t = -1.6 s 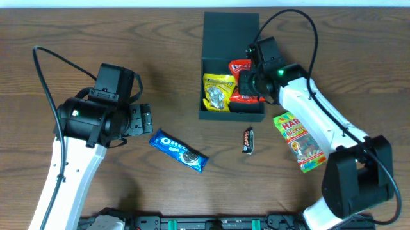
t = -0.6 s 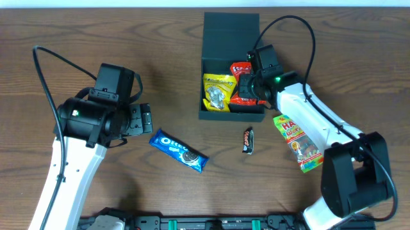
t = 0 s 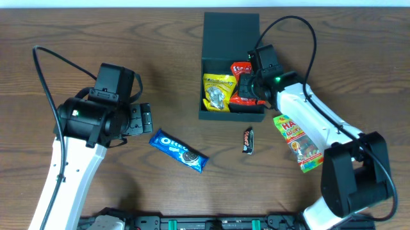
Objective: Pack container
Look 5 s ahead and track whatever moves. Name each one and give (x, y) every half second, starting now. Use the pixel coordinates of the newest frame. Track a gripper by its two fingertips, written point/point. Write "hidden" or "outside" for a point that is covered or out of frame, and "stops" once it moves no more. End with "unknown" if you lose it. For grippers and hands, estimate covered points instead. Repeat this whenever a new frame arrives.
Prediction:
red snack bag: (247, 84) (245, 88) (244, 91) stops
robot's right gripper: (244, 87)/(248, 87) (242, 93)/(246, 93) (233, 93)/(255, 96) (248, 86)/(282, 82) (290, 113)/(326, 108) (295, 125)/(328, 121) (294, 124)/(324, 117) (297, 131)/(326, 126) (302, 131)/(331, 129) (294, 137)/(322, 134) (294, 138)/(323, 136)

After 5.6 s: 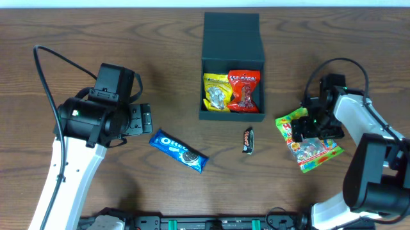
green Haribo bag: (309, 138) (310, 139) (312, 138) (302, 130) (274, 111) (251, 93) (244, 86) (241, 91) (240, 94) (240, 93) (240, 91)
robot's right gripper: (294, 139)/(322, 137) (299, 139)/(318, 138) (309, 136)/(309, 136) (309, 126)/(309, 126) (293, 109)/(293, 109) (248, 90)/(248, 90) (246, 80)/(246, 80) (243, 88)/(243, 88) (239, 93)/(246, 95) (225, 88)/(252, 97) (221, 72)/(249, 79)

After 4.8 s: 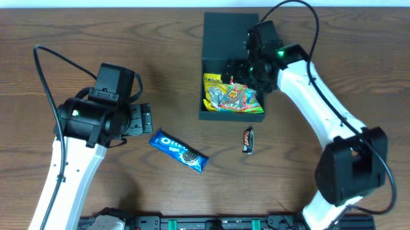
robot's left gripper: (105, 122)/(142, 120) (105, 122)/(142, 119) (105, 122)/(142, 119) (105, 122)/(142, 119) (105, 124)/(141, 121) (104, 126)/(142, 123) (110, 142)/(144, 128) (146, 151)/(170, 126) (164, 155)/(185, 133) (168, 162)/(190, 142) (167, 163)/(188, 143)
robot's right gripper: (223, 78)/(251, 86) (223, 69)/(251, 74) (222, 77)/(250, 81) (220, 70)/(248, 74) (226, 66)/(256, 68) (258, 105)/(294, 100) (267, 138)/(303, 128) (268, 151)/(302, 142) stops

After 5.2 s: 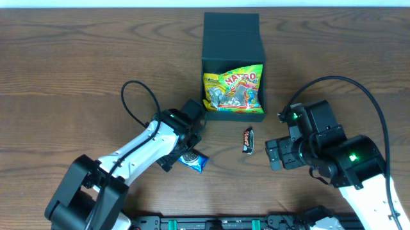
blue Oreo pack: (179, 151) (179, 151) (179, 151) (179, 151) (180, 152) (181, 154) (185, 150) (193, 135) (202, 118) (209, 102) (211, 91)
robot's left gripper: (167, 162)/(188, 142) (168, 158)/(185, 143) (168, 159)/(184, 144) (169, 159)/(183, 146) (172, 157)/(180, 149) (177, 155)/(181, 152) (180, 150)/(183, 148) (189, 128)/(193, 128) (202, 110)/(206, 111) (209, 94)/(213, 95) (212, 83)/(215, 84)

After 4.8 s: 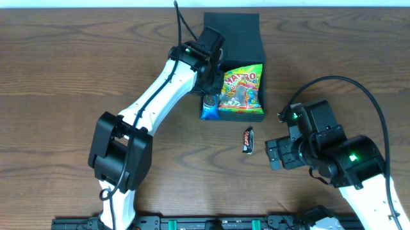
robot's left gripper: (210, 88)/(213, 88) (211, 83)/(215, 84) (211, 85)/(214, 86) (208, 85)/(216, 86) (205, 86)/(221, 88) (205, 73)/(231, 77) (232, 77)/(260, 84) (233, 78)/(260, 84) (230, 69)/(256, 74) (229, 63)/(255, 67) (220, 56)/(249, 60)

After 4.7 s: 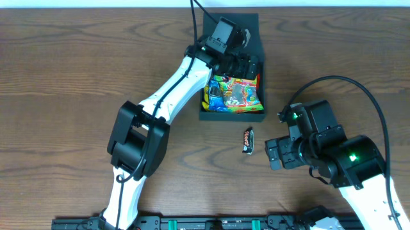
robot's left gripper: (231, 66)/(257, 70) (204, 56)/(237, 61) (172, 100)/(206, 108) (222, 139)/(252, 148) (229, 147)/(258, 149) (226, 142)/(255, 140) (227, 143)/(255, 143) (227, 143)/(256, 143) (230, 143)/(253, 143) (237, 142)/(248, 142) (241, 138)/(253, 139)

